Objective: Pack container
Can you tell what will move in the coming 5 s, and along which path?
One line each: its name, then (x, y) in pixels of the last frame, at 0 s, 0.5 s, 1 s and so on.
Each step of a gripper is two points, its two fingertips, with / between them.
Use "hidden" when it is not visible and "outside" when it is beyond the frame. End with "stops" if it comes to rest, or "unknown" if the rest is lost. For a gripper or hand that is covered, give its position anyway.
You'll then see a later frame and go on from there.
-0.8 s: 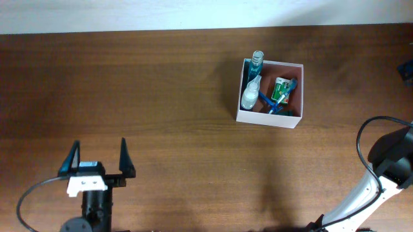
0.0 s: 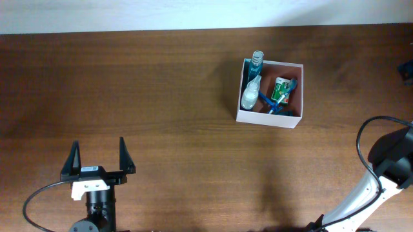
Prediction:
robot's left gripper: (77, 141)/(119, 137) (82, 141)/(123, 138) (95, 147)/(131, 145) (98, 150)/(133, 147) stops
robot's right gripper: (406, 79)/outside (406, 79)/outside (406, 79)/outside (406, 79)/outside (406, 79)/outside (406, 79)/outside (406, 79)/outside (406, 79)/outside (406, 79)/outside (402, 61)/outside outside

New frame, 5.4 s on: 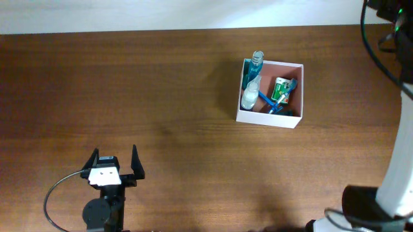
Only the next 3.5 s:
robot's right gripper: outside (382, 61)/outside (345, 118)/(392, 119) (318, 136)/(358, 135) (301, 134)/(335, 132) (293, 140)/(326, 139) stops

